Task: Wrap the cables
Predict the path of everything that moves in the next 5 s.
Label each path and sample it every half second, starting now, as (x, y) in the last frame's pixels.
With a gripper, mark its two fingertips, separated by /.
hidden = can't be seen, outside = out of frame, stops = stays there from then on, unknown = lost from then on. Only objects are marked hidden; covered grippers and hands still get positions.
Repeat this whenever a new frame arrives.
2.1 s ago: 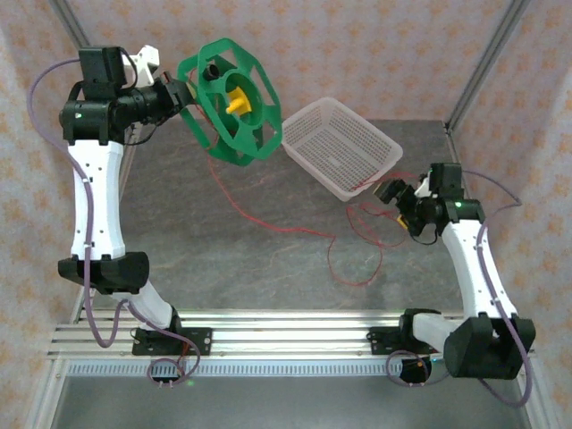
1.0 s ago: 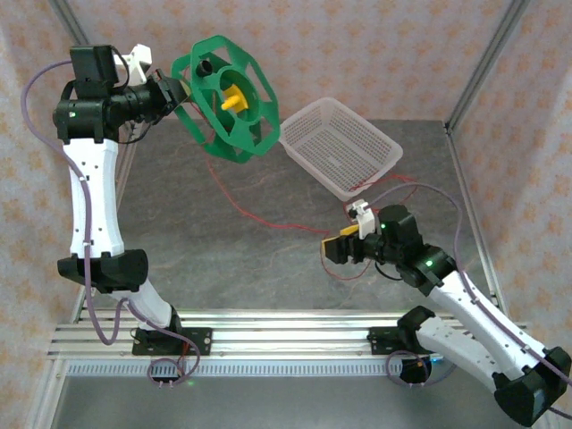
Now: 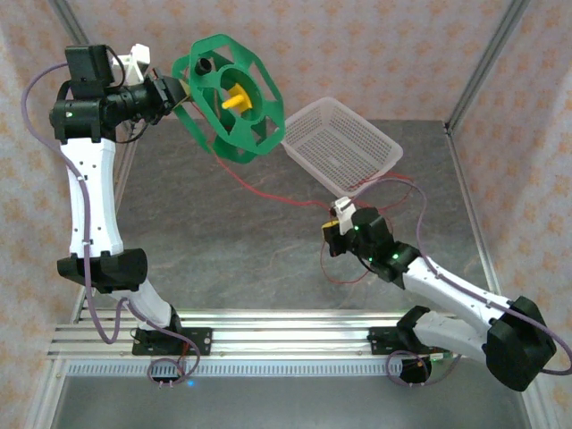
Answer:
green cable spool: (228, 99) (230, 89) (252, 123) (286, 199) (296, 232) (290, 223) (271, 206) (265, 214) (248, 200) (242, 190) (244, 191)
red cable: (332, 211) (352, 186) (364, 188) (370, 199) (369, 190) (359, 190) (351, 195) (344, 199) (341, 205) (328, 211) (320, 215)
robot's left gripper: (187, 92)/(188, 91) (181, 81)/(181, 80) (208, 102)/(208, 102) (268, 190)/(268, 190) (278, 213)/(279, 214) (280, 203)/(281, 204) (259, 170)/(259, 170) (255, 189)/(256, 190) (231, 174)/(232, 174) (238, 171)/(239, 172) (233, 169)/(233, 169)
robot's right gripper: (325, 227)/(325, 227) (363, 216)/(363, 216) (397, 189)/(397, 189) (405, 169)/(405, 169) (399, 155)/(399, 155) (364, 147)/(364, 147) (331, 164)/(331, 164) (337, 181)/(337, 181) (333, 200)/(333, 200) (305, 187)/(305, 187) (293, 210)/(293, 210)

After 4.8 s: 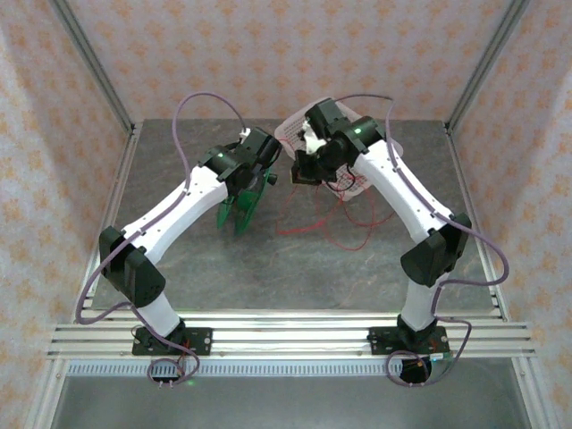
green cable spool: (246, 193) (240, 189) (239, 191) (248, 188) (245, 182) (239, 184) (237, 185) (237, 185) (238, 186) (241, 185) (245, 182)
red cable: (322, 206) (316, 229) (316, 231) (307, 228) (319, 233) (318, 240) (307, 244) (305, 248) (312, 251) stops
robot's left gripper: (240, 172)/(241, 172) (231, 168)/(231, 168) (226, 169)/(227, 169) (233, 170)/(234, 170) (222, 168)/(223, 168) (216, 173)/(217, 173) stops
robot's right gripper: (295, 182)/(295, 182) (284, 227)/(284, 227) (279, 230)/(279, 230) (264, 222)/(264, 222) (288, 247)/(288, 247) (285, 253)/(285, 253) (265, 258)/(265, 258) (258, 266)/(258, 266) (279, 271)/(279, 271) (293, 261)/(293, 261) (291, 258)/(291, 258)

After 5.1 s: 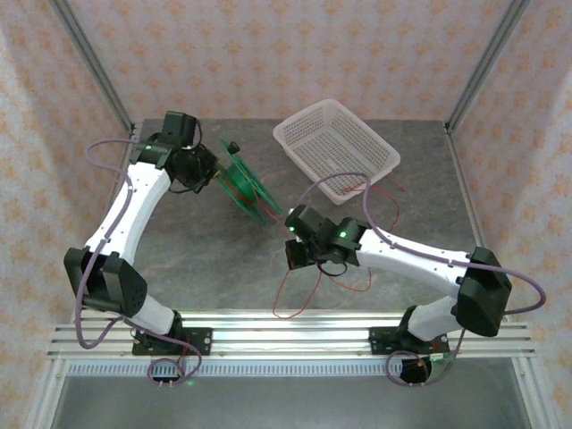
green cable spool: (246, 181) (243, 163) (246, 128) (248, 129) (249, 130) (251, 131) (251, 131) (251, 131) (251, 130) (256, 138) (273, 179)
red cable: (316, 248) (316, 228) (317, 197) (318, 200) (319, 203) (320, 206) (316, 206) (320, 205) (323, 201) (335, 199) (356, 192)
white plastic basket: (336, 151) (336, 151) (336, 151) (336, 151) (336, 151) (336, 151) (336, 151) (336, 151) (336, 151) (339, 148) (350, 143)
robot's left gripper: (213, 172)/(213, 171) (209, 154)/(209, 154) (208, 132)/(208, 131) (208, 126)/(208, 126) (216, 131)/(216, 130) (213, 127)/(213, 126) (213, 127)/(214, 126) (213, 126)/(213, 126) (212, 126)/(212, 126) (214, 131)/(214, 130) (239, 165)/(239, 165)
robot's right gripper: (292, 257)/(292, 257) (298, 231)/(298, 231) (299, 207)/(308, 206) (286, 204)/(308, 199) (285, 187)/(303, 189) (315, 209)/(329, 215) (317, 206)/(332, 214) (320, 201)/(328, 205) (317, 191)/(320, 192) (342, 182)/(342, 182) (378, 149)/(378, 149)

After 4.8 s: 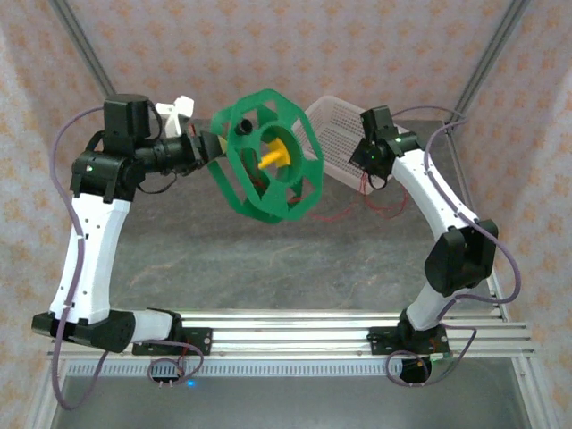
green cable spool: (266, 157) (283, 211) (280, 218) (277, 225) (266, 204) (245, 182) (236, 176) (228, 176) (219, 174) (215, 166) (216, 150)
red cable: (352, 195) (361, 189) (355, 170) (348, 152) (332, 136) (307, 140) (287, 148) (273, 170) (269, 191) (272, 202) (278, 201)
white plastic basket: (349, 143) (350, 142) (350, 142) (350, 142) (350, 142) (348, 143) (341, 146) (338, 147) (332, 147) (326, 148) (326, 148)
robot's left gripper: (225, 147)/(226, 146) (251, 188)/(252, 188) (264, 209)/(265, 209) (263, 211)/(264, 211) (256, 180)/(257, 181) (231, 156)/(232, 156) (227, 155)/(228, 155) (213, 157)/(214, 157) (202, 158)/(203, 158) (192, 156)/(193, 156) (179, 143)/(180, 142)
robot's right gripper: (366, 163)/(366, 163) (384, 134)/(384, 134) (390, 106)/(390, 106) (380, 81)/(380, 82) (356, 66)/(356, 66) (329, 75)/(329, 75) (280, 94)/(280, 94) (248, 137)/(248, 137) (226, 169)/(226, 169) (249, 207)/(249, 207) (269, 220)/(269, 220)

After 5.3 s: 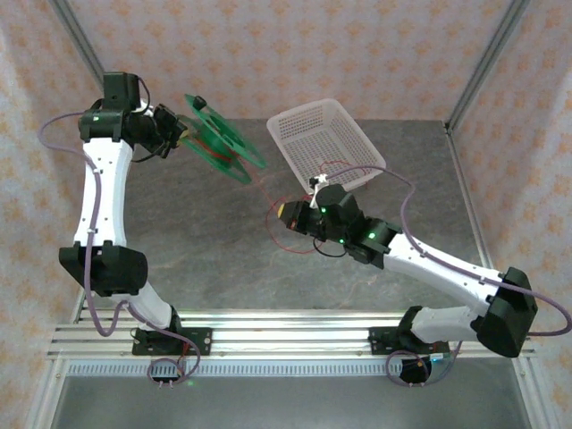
green cable spool: (219, 139) (221, 127) (248, 143) (249, 147) (243, 148) (241, 148) (244, 151) (251, 175) (259, 203) (267, 231) (267, 235)
red cable: (281, 195) (282, 190) (294, 190) (297, 195) (297, 202) (295, 206) (295, 206) (304, 194) (315, 180) (326, 165) (339, 159)
robot's left gripper: (183, 133)/(184, 132) (184, 124)/(184, 123) (211, 133)/(212, 132) (206, 136)/(207, 136) (206, 139)/(207, 138) (206, 139)/(207, 138) (207, 142)/(208, 141) (219, 153)/(219, 152) (252, 191)/(253, 191) (251, 212)/(251, 212) (252, 218)/(252, 219)
robot's right gripper: (281, 212)/(281, 212) (290, 201)/(290, 201) (303, 189)/(303, 189) (290, 188)/(300, 194) (310, 197)/(325, 204) (307, 217)/(321, 221) (316, 228)/(316, 228) (380, 165)/(380, 165) (423, 129)/(423, 129) (419, 110)/(419, 110) (430, 92)/(430, 92)

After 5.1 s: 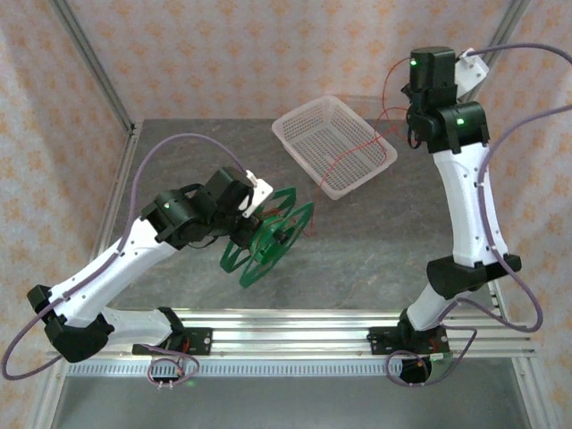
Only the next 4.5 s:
green cable spool: (267, 236) (269, 236) (271, 237) (274, 243) (289, 254) (285, 242) (267, 223) (245, 200) (222, 174) (211, 164)
red cable: (341, 157) (351, 152) (360, 147) (373, 156) (375, 159) (379, 148) (369, 127) (351, 107) (311, 103) (277, 116)
robot's left gripper: (253, 220)/(254, 220) (248, 213)/(248, 214) (251, 222)/(251, 223) (249, 233)/(250, 233) (267, 243)/(267, 244) (267, 235)/(267, 235) (267, 205)/(268, 206) (242, 181)/(243, 181) (209, 152)/(209, 152) (192, 150)/(193, 149)
robot's right gripper: (436, 87)/(436, 87) (485, 57)/(485, 57) (489, 41)/(489, 41) (497, 48)/(497, 48) (505, 51)/(505, 51) (502, 54)/(502, 54) (481, 46)/(481, 46) (433, 37)/(433, 37) (375, 43)/(375, 43) (295, 87)/(295, 87)

